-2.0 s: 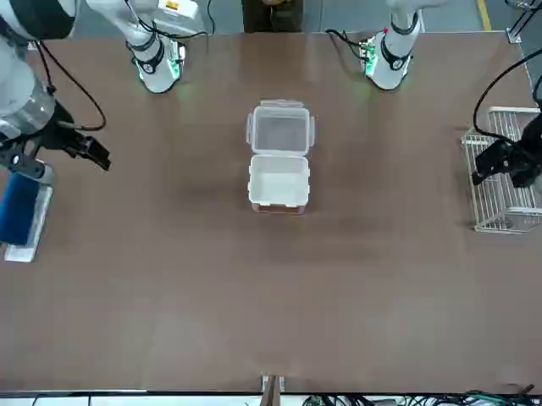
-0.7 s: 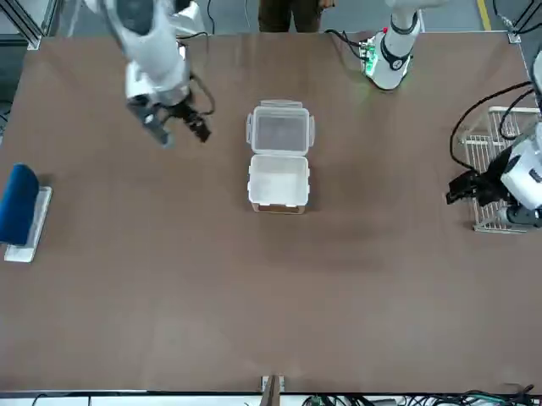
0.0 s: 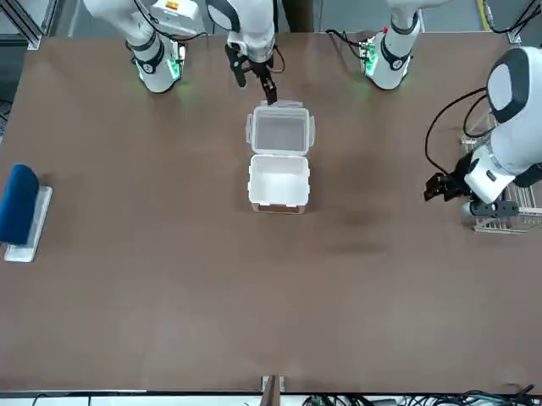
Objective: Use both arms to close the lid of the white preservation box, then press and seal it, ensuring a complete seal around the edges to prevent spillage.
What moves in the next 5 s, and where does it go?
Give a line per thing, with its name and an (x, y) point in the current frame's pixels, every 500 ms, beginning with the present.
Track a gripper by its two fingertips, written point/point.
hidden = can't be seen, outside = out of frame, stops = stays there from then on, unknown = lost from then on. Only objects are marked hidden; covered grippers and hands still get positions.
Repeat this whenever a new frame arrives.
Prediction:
left gripper: (270, 105)/(276, 102) (281, 113)/(286, 112) (282, 115)/(288, 113) (284, 116)/(290, 112) (284, 114)/(290, 111) (284, 113)/(290, 110) (284, 110)/(290, 108) (286, 107)/(292, 105) (285, 109)/(291, 107) (282, 121)/(288, 118) (278, 134)/(285, 132)
right gripper: (424, 193)/(425, 200) (410, 195)/(412, 202) (406, 195)/(407, 202) (404, 195)/(406, 201) (404, 195)/(405, 202) (403, 195)/(405, 202) (404, 196)/(406, 204) (406, 199)/(409, 206) (403, 200)/(406, 207) (395, 201)/(396, 209) (379, 196)/(382, 204)

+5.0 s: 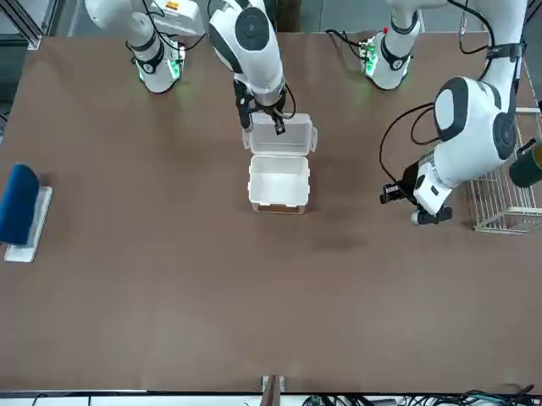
translucent white box lid: (280, 134) (279, 139) (279, 148) (279, 167) (279, 175) stops
left gripper: (278, 134)/(285, 132) (275, 146)/(282, 143) (273, 159)/(279, 156) (268, 174)/(275, 171) (270, 181)/(278, 178) (286, 185)/(292, 183) (286, 187)/(292, 185) stops
right gripper: (379, 196)/(382, 204) (371, 196)/(374, 202) (371, 200)/(374, 207) (369, 202)/(372, 209) (363, 200)/(366, 207) (343, 192)/(346, 199) (332, 189)/(335, 195) (321, 185)/(324, 192) (312, 183)/(315, 190) stops

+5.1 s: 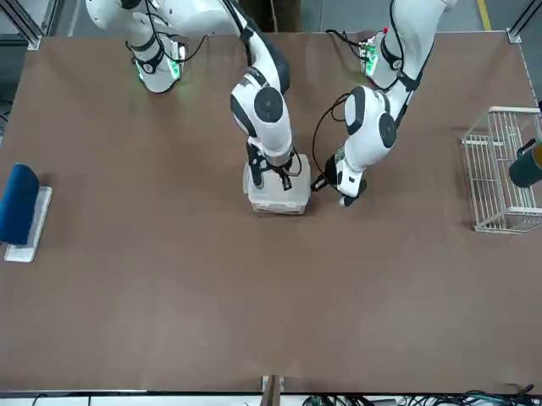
left gripper: (285, 190)/(291, 188) (285, 190)/(291, 188) (285, 191)/(291, 189) (284, 192)/(290, 190) (283, 194)/(290, 191) (261, 198)/(268, 195) (239, 203)/(246, 199) (229, 196)/(234, 190) (232, 191)/(237, 185) (238, 189)/(244, 184) (241, 189)/(246, 183)
right gripper: (310, 185)/(313, 192) (309, 185)/(313, 192) (308, 185)/(312, 192) (312, 187)/(316, 194) (317, 189)/(321, 195) (330, 188)/(335, 194) (343, 187)/(348, 193) (324, 174)/(331, 182) (274, 162)/(279, 167) (258, 166)/(264, 171) (256, 169)/(262, 174)

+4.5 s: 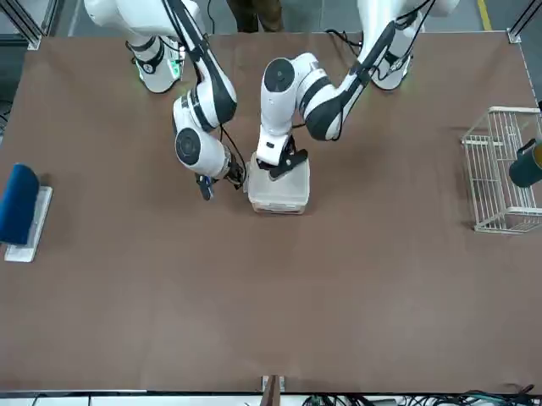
right gripper: (258, 166)/(264, 171) (256, 169)/(262, 174) (254, 172)/(260, 177) (254, 172)/(260, 177) (254, 172)/(260, 177) (254, 172)/(260, 177) (254, 172)/(260, 178) (253, 173)/(259, 178) (253, 174)/(259, 179) (252, 175)/(258, 180) (252, 178)/(258, 184)

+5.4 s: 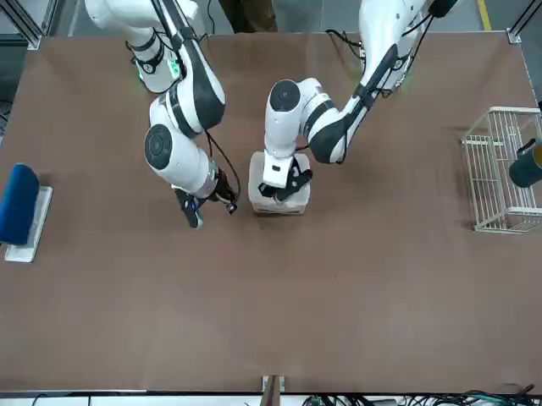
left gripper: (231, 214)/(236, 206) (256, 238)/(260, 229) (274, 229)/(275, 220) (279, 225)/(280, 216) (284, 220)/(285, 212) (289, 216)/(289, 209) (290, 215)/(290, 208) (291, 214)/(291, 207) (282, 214)/(282, 206) (257, 216)/(258, 206) (233, 218)/(235, 206)
right gripper: (259, 189)/(265, 195) (283, 187)/(289, 194) (288, 179)/(293, 186) (288, 180)/(293, 187) (288, 181)/(293, 187) (288, 181)/(293, 188) (288, 181)/(293, 188) (288, 181)/(293, 188) (295, 183)/(301, 189) (313, 187)/(320, 194) (331, 191)/(339, 198)

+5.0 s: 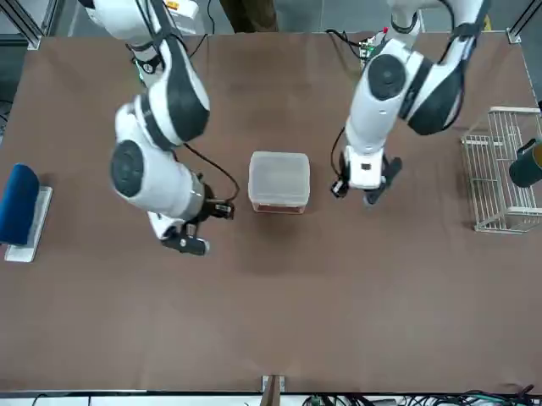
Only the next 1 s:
left gripper: (233, 218)/(235, 206) (160, 228)/(162, 217) (97, 195)/(100, 186)
right gripper: (331, 191)/(339, 198) (392, 188)/(397, 198) (412, 172)/(416, 181)

